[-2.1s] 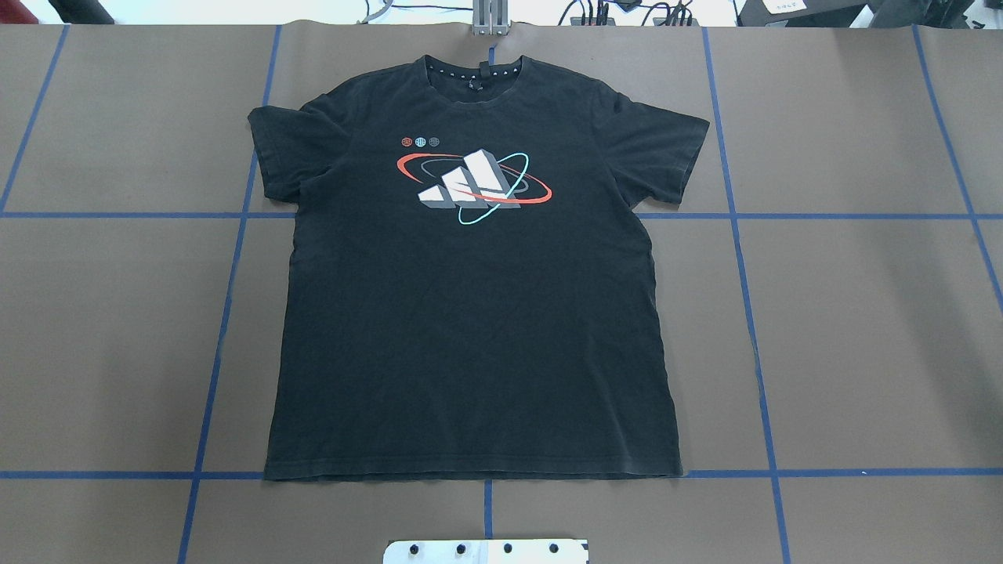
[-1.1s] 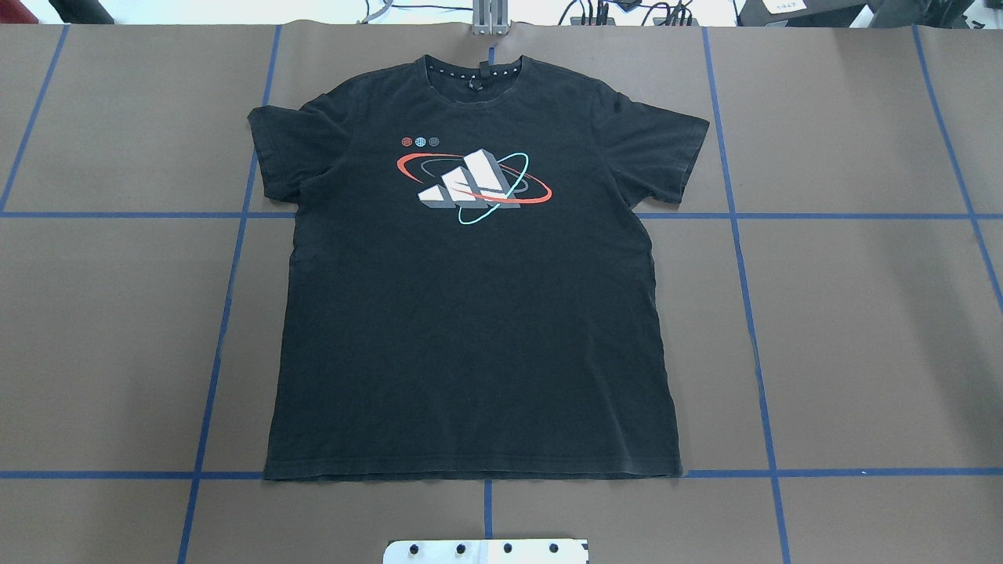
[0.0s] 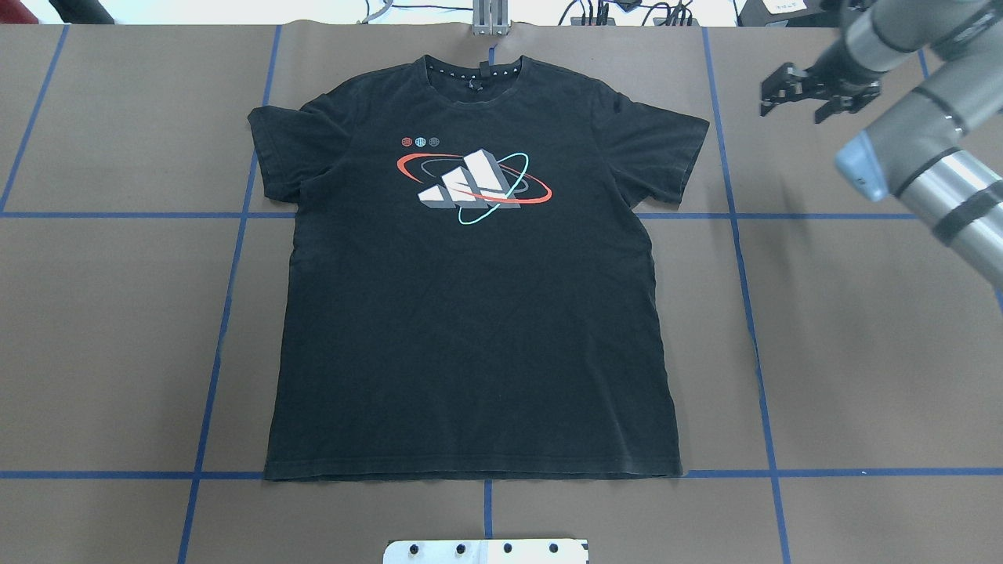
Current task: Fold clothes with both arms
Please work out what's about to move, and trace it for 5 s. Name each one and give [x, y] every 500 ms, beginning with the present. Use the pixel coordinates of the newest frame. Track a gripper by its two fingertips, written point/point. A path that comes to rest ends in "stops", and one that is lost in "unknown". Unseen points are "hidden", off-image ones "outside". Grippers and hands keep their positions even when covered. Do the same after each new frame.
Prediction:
robot's right gripper: [766, 113]/[817, 120] [698, 106]/[742, 117] [692, 108]/[730, 116] [690, 117]/[719, 122] [693, 120]/[715, 124] [701, 118]/[701, 118] [709, 132]/[710, 133] [714, 136]/[714, 136] [668, 116]/[668, 116] [593, 119]/[593, 119] [543, 126]/[543, 126]

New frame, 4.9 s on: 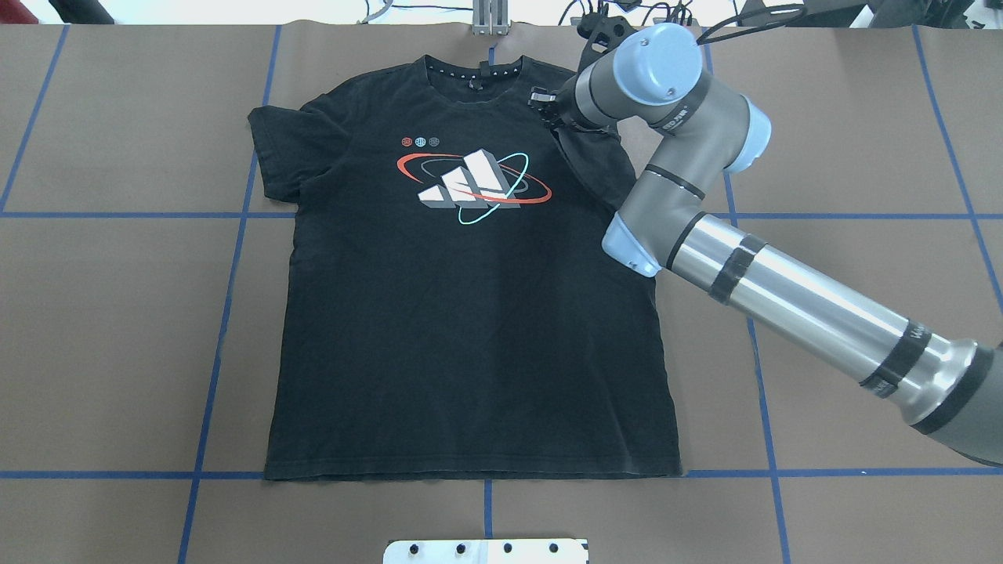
robot's left gripper: outside outside outside/[13, 136] [91, 105]/[141, 113] [140, 96]/[187, 103] [196, 93]/[241, 102] [220, 98]/[257, 106] [228, 103]/[255, 110] [223, 108]/[248, 115] [229, 103]/[252, 108] [239, 106]/[261, 111]
robot's right gripper: [551, 124]/[551, 124] [537, 129]/[538, 129] [517, 123]/[551, 134] [522, 139]/[574, 156] [576, 162]/[628, 181] [645, 166]/[696, 188] [691, 185]/[742, 207] [705, 194]/[755, 216] stops

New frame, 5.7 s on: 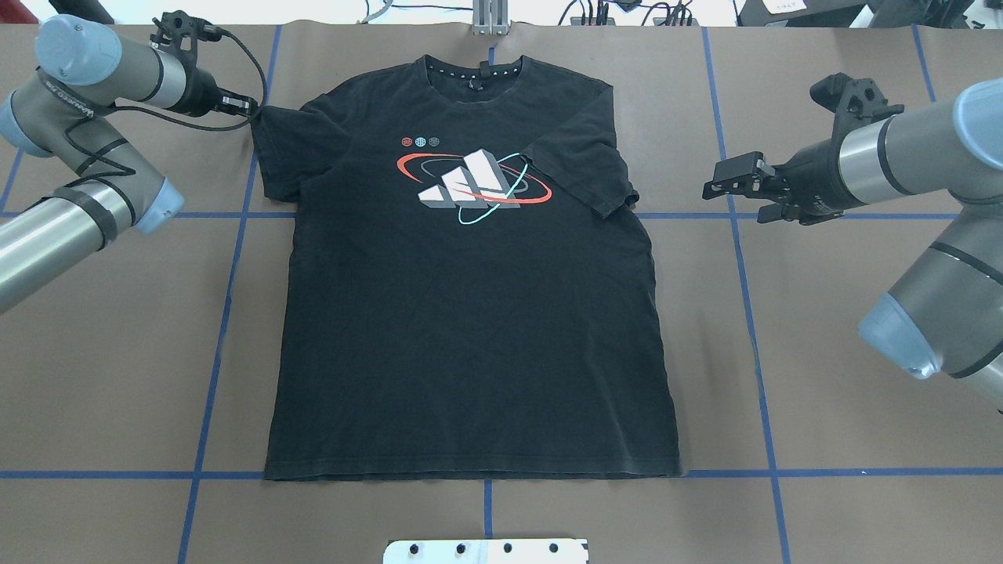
robot's left gripper: [247, 113]/[262, 116] [255, 115]/[255, 115] [251, 117]/[251, 117] [241, 126]/[241, 126] [269, 115]/[270, 115] [346, 115]/[346, 115] [380, 118]/[380, 118] [389, 115]/[389, 114] [391, 115]/[399, 113] [351, 138]/[390, 131] [313, 164]/[353, 154]
robot's right gripper: [706, 194]/[757, 215] [705, 193]/[756, 215] [702, 190]/[753, 212] [701, 191]/[752, 212] [701, 191]/[752, 213] [701, 193]/[752, 214] [701, 194]/[752, 216] [700, 194]/[750, 215] [687, 187]/[737, 210] [665, 200]/[712, 237] [638, 294]/[688, 338]

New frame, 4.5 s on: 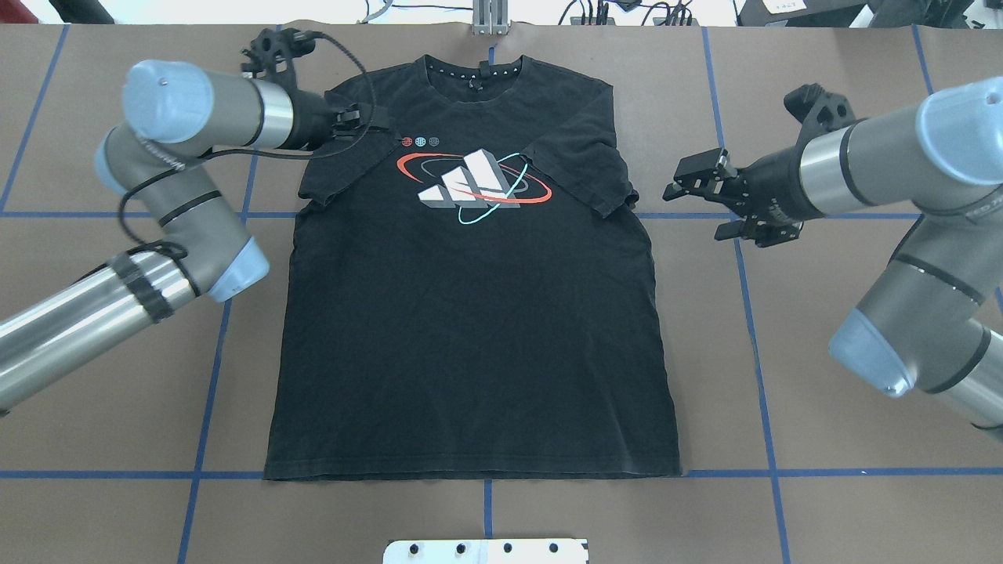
robot's left gripper: [356, 134]/[393, 127] [315, 163]/[355, 153] [303, 180]/[346, 167] [291, 190]/[335, 175] [289, 189]/[335, 173] [287, 191]/[332, 175] [285, 191]/[331, 175] [283, 195]/[329, 179] [295, 244]/[340, 219] [248, 354]/[296, 325] [243, 425]/[295, 396]
robot's right gripper: [667, 197]/[715, 232] [640, 284]/[690, 327] [638, 380]/[690, 424] [655, 411]/[702, 452] [653, 448]/[696, 482] [656, 459]/[695, 488] [664, 463]/[693, 484] [675, 472]/[680, 476] [696, 481]/[696, 481] [708, 488]/[708, 489] [712, 492]/[712, 492]

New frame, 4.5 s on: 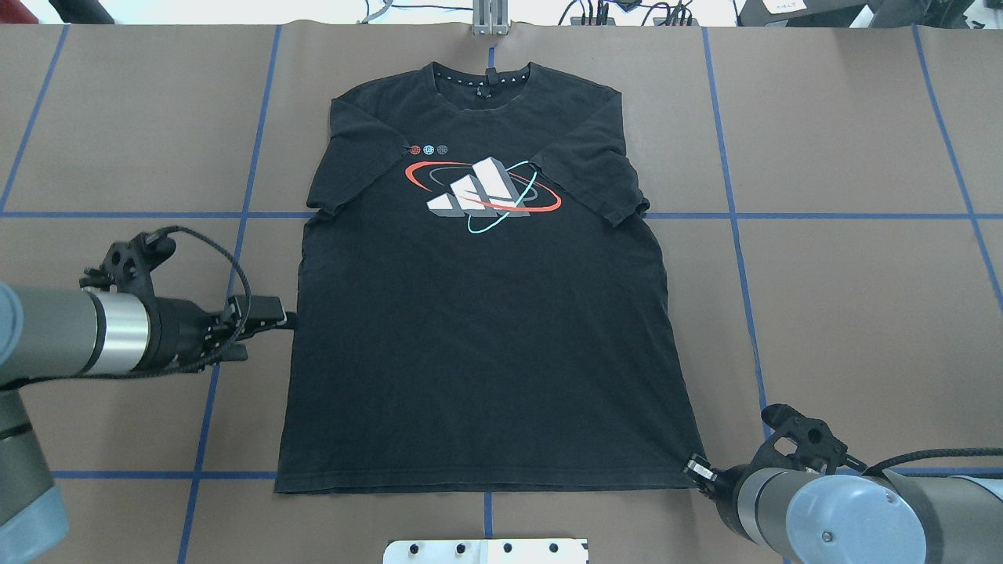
robot's left gripper: [250, 347]/[297, 319] [242, 418]/[293, 389] [247, 478]/[297, 449] [241, 500]/[289, 473] [263, 506]/[299, 486] [275, 506]/[307, 489] [276, 506]/[301, 493] [281, 503]/[294, 496] [282, 499]/[282, 499] [284, 510]/[284, 510] [270, 522]/[291, 511]

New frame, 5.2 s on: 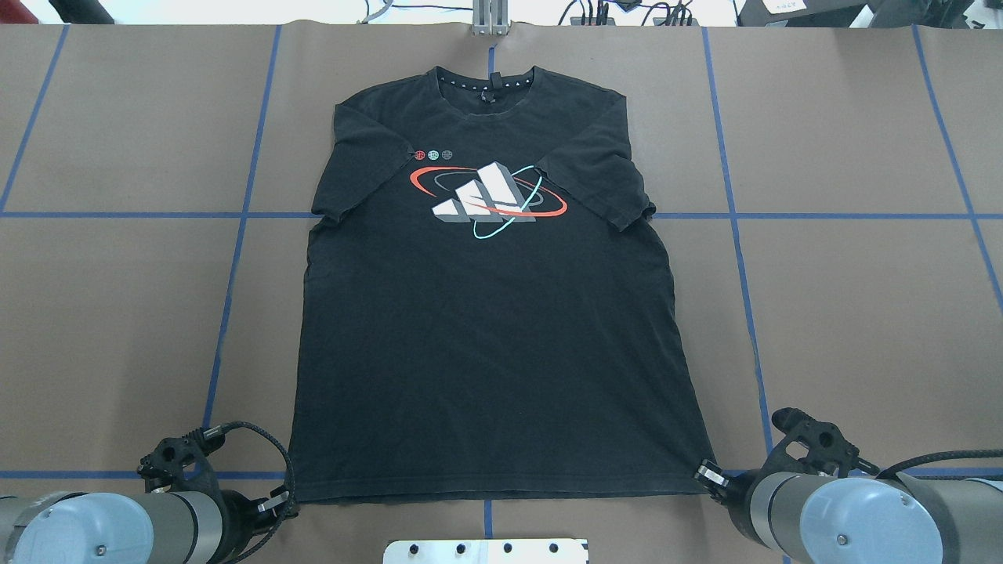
black printed T-shirt: [492, 290] [492, 290] [492, 290] [494, 291] [494, 291] [494, 291] [494, 291] [497, 296] [499, 306] [499, 312] [497, 289]
robot's left gripper: [268, 524]/[294, 509] [273, 523]/[296, 510] [271, 513]/[294, 501] [273, 513]/[295, 501] [278, 512]/[300, 500] [281, 509]/[296, 501] [294, 498]/[294, 498] [299, 502]/[299, 501] [296, 524]/[297, 524] [286, 527]/[286, 527] [282, 430]/[282, 430]
robot's right gripper: [719, 494]/[719, 494] [720, 494]/[720, 494] [720, 494]/[720, 494] [721, 494]/[721, 494] [721, 494]/[721, 494] [721, 494]/[721, 494] [721, 494]/[721, 494] [720, 496]/[720, 496] [727, 522]/[727, 522] [727, 511]/[727, 511] [707, 414]/[707, 414]

